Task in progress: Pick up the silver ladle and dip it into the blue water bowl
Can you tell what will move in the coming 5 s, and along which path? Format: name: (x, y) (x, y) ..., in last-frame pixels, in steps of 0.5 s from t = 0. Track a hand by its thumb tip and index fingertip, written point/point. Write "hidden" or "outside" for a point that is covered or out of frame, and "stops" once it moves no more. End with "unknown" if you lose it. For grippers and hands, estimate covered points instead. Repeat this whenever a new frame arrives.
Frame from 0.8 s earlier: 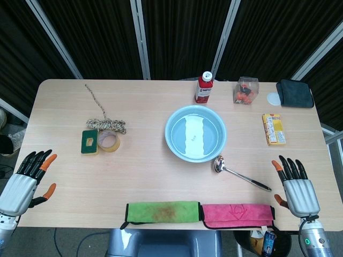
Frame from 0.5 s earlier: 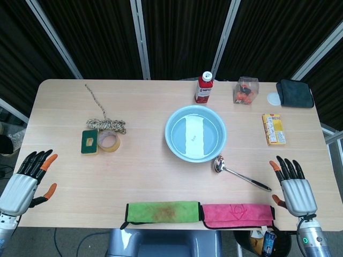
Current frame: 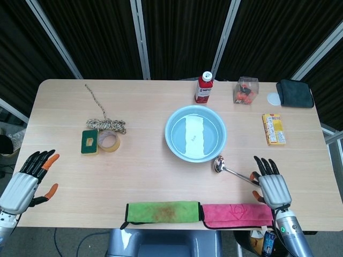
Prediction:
silver ladle: (241, 176) (241, 176) (241, 176) (241, 176) (241, 176) (242, 178) (246, 179) (252, 179) (260, 178) (265, 172) (256, 159)
left robot hand: (57, 185)/(58, 155) (56, 183)/(57, 153) (55, 181)/(56, 152) (56, 181)/(57, 151) (56, 180)/(56, 150) (54, 179)/(54, 150) (54, 180)/(55, 151) stops
right robot hand: (254, 192)/(251, 177) (250, 185)/(247, 171) (248, 181)/(244, 167) (247, 183)/(244, 170) (245, 183)/(242, 172) (245, 181)/(242, 173) (250, 181)/(247, 174) (256, 181)/(254, 174) (264, 181)/(263, 174) (269, 174)/(268, 167) (259, 161)/(257, 155)

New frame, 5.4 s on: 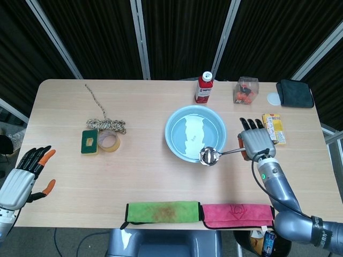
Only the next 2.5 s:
silver ladle: (238, 150) (223, 142) (215, 142) (210, 145) (208, 144) (210, 140)
right robot hand: (242, 152)/(240, 146) (228, 143)/(226, 138) (221, 144)/(219, 138) (217, 148)/(214, 142) (215, 147)/(212, 141) (217, 142)/(214, 136)

